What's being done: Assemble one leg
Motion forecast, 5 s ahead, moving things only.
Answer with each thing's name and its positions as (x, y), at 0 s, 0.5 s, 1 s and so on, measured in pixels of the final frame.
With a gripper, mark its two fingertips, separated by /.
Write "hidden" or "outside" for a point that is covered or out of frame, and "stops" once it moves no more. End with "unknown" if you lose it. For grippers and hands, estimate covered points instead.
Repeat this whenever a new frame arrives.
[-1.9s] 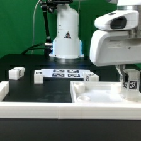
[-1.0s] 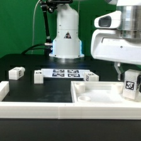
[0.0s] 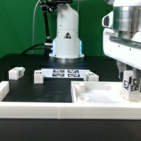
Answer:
gripper: (125, 80)/(133, 84) (121, 79)/outside (120, 81)/outside (120, 83)/outside (120, 84)/outside (122, 83)/outside (127, 83)/outside (128, 83)/(140, 83) (125, 84)/(138, 85) (123, 83)/(135, 86) (124, 82)/(131, 86)

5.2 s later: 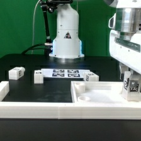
gripper: (126, 82)/(131, 85) (126, 82)/(130, 86) (122, 80)/(140, 88) (122, 81)/outside (119, 82)/outside (123, 83)/outside (126, 83)/(139, 84) (123, 82)/(135, 85) (123, 82)/(131, 85) (123, 82)/(127, 85) (123, 81)/(128, 86)

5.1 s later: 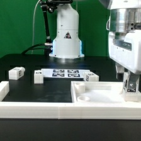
gripper: (122, 81)/(130, 87) (122, 81)/outside (120, 82)/outside (118, 81)/outside (124, 82)/(137, 83) (123, 83)/(136, 84) (122, 82)/(134, 84) (124, 81)/(130, 84) (125, 81)/(128, 84) (124, 80)/(134, 86) (118, 80)/(139, 86)

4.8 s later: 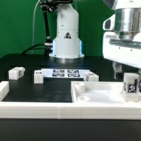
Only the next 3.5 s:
gripper: (120, 80)/(138, 86) (115, 80)/outside (119, 80)/outside (117, 80)/outside (124, 81)/(137, 81) (125, 80)/(137, 82) (126, 80)/(134, 82) (128, 79)/(130, 82)

